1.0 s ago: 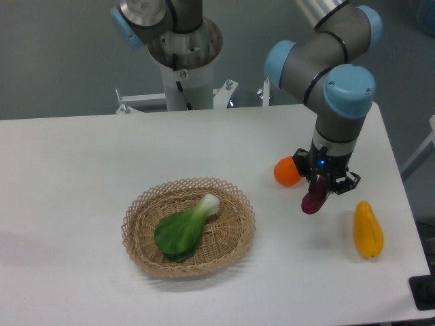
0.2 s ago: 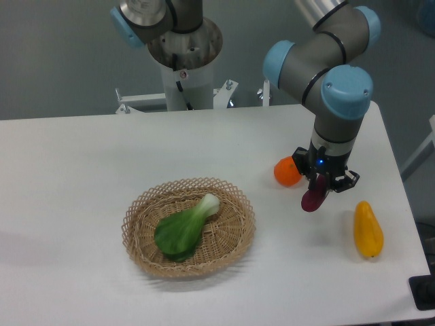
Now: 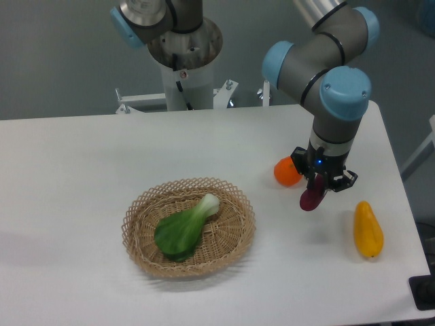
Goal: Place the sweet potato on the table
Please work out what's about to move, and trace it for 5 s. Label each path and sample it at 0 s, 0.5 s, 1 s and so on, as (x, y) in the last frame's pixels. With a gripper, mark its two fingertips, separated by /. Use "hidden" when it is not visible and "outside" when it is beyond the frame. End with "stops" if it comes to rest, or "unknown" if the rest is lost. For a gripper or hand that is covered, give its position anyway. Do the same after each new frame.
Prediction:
purple sweet potato: (315, 190) (305, 183) (281, 172) (255, 160) (235, 150) (228, 147) stops
gripper: (325, 190)/(313, 184) (316, 186)/(305, 180) (290, 174)/(280, 168) (255, 159)/(247, 153) (234, 150)/(227, 143) (234, 149)/(222, 137) (241, 155)/(218, 132) (260, 162)/(234, 140) (295, 166)/(265, 146) (330, 185)/(296, 166) (355, 206)/(319, 186)

